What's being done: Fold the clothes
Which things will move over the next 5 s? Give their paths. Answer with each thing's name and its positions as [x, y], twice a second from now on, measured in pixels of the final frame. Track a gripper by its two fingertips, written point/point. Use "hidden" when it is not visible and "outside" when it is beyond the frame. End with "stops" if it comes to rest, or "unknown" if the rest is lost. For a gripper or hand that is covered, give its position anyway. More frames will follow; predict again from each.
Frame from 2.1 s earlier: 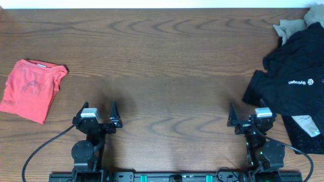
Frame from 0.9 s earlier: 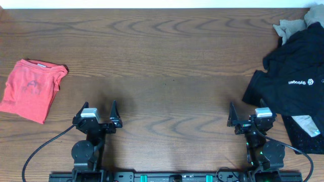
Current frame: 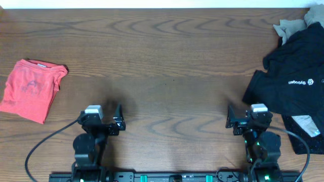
black T-shirt with white logo: [295, 77] [295, 77] [295, 77] [295, 77] [293, 73] [244, 84] [231, 90] [233, 90] [212, 87] [172, 82] [162, 80]
robot's left gripper: [94, 105]/[119, 105] [102, 100]/[125, 98] [105, 103]/[128, 100] [105, 103]/[128, 100] [105, 103]/[128, 100] [105, 100]/[128, 97] [110, 98]/[131, 93] [149, 110]/[167, 104] [166, 98]/[166, 98] [95, 48]/[108, 37] [131, 112]/[148, 100]
robot's right gripper: [230, 105]/[256, 103] [237, 99]/[263, 100] [244, 94]/[267, 97] [255, 94]/[255, 94] [248, 56]/[248, 56] [161, 71]/[165, 68] [184, 75]/[207, 68] [220, 77]/[245, 77] [223, 82]/[248, 83] [225, 84]/[251, 86] [225, 84]/[251, 85]

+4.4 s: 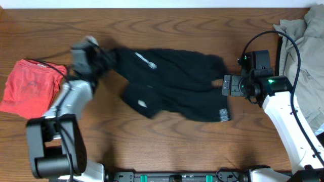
black T-shirt with white logo: [175, 82] [165, 81] [155, 79] [147, 81] [140, 83] [132, 85] [135, 79] stops
robot's left gripper: [110, 52]/[113, 50] [123, 106]/[139, 91] [160, 118]/[177, 108] [160, 117]/[160, 117] [103, 120]/[103, 119] stops
robot's right gripper: [225, 84]/[251, 85] [225, 84]/[251, 85] [225, 84]/[251, 85] [225, 84]/[250, 85] [206, 82]/[226, 82] [187, 95]/[191, 94] [219, 38]/[222, 37] [230, 76]/[239, 75] [173, 54]/[189, 49] [167, 68]/[171, 67] [215, 63]/[220, 63]

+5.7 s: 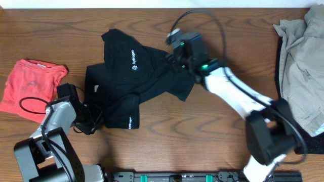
black T-shirt with white logo: [134, 78] [134, 78] [136, 80] [141, 84] [143, 86] stops
robot's right gripper: [167, 55]/[178, 48] [170, 65]/[174, 61] [206, 54]/[206, 54] [237, 102]/[246, 102] [226, 102]/[242, 105] [213, 96]/[227, 101] [211, 91]/[224, 95] [212, 95]/[219, 97] [216, 100]/[220, 102] [217, 102]/[223, 105] [217, 101]/[223, 104]

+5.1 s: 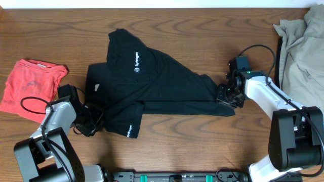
black T-shirt with white logo: [145, 87] [145, 87] [145, 86] [147, 81] [151, 76] [148, 79] [145, 82] [145, 83] [145, 83] [147, 81] [166, 72]
robot's left gripper: [103, 123]/[103, 122] [103, 123]/[103, 122] [105, 122]/[105, 122] [104, 95]/[105, 95] [100, 66]/[101, 66] [98, 79]/[98, 79] [100, 81]/[100, 81] [100, 83]/[100, 83] [100, 83]/[100, 82] [100, 82]/[100, 82] [100, 60]/[100, 60]
robot's right gripper: [217, 101]/[223, 103] [216, 101]/[220, 103] [219, 104]/[219, 104] [234, 79]/[234, 79] [262, 63]/[262, 63] [233, 77]/[244, 79] [198, 94]/[209, 96] [197, 96]/[206, 98] [196, 98]/[202, 99] [211, 100]/[211, 100] [244, 53]/[244, 53]

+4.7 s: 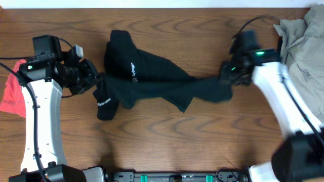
black T-shirt with white logo: [148, 79] [178, 67] [175, 72] [182, 52] [172, 1] [179, 26] [185, 52] [189, 70] stops
robot's left gripper: [102, 76]/[102, 76] [92, 47]/[93, 47] [80, 41]/[81, 41] [106, 0]/[107, 0] outside [125, 88]/[126, 88] [122, 123]/[122, 122] [122, 89]/[123, 89] [120, 77]/[130, 73] [129, 92]/[140, 90] [129, 102]/[142, 101]
robot's right gripper: [224, 79]/[224, 79] [267, 43]/[267, 43] [310, 33]/[310, 33] [265, 1]/[265, 1] outside [262, 81]/[262, 81] [258, 117]/[258, 117] [255, 95]/[255, 95] [248, 76]/[261, 81] [246, 95]/[255, 98] [245, 99]/[253, 102]

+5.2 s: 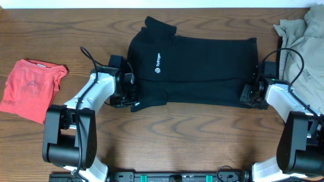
black T-shirt with white logo: [188, 69] [188, 68] [188, 68] [188, 68] [189, 69] [190, 69] [194, 72] [197, 74] stops
robot's left gripper: [133, 104]/[135, 103] [139, 65]/[142, 64] [117, 87]/[135, 77] [109, 95]/[127, 89] [116, 95]/[120, 94] [117, 98]/[118, 97] [117, 105]/[117, 104] [118, 102]/[128, 97] [124, 103]/[128, 100] [121, 105]/[133, 97] [127, 99]/[137, 92]
robot's right gripper: [245, 99]/[253, 102] [245, 99]/[253, 102] [244, 99]/[254, 102] [243, 98]/[255, 103] [245, 97]/[260, 102] [253, 100]/[266, 105] [261, 110]/[261, 110] [261, 113]/[263, 114] stops

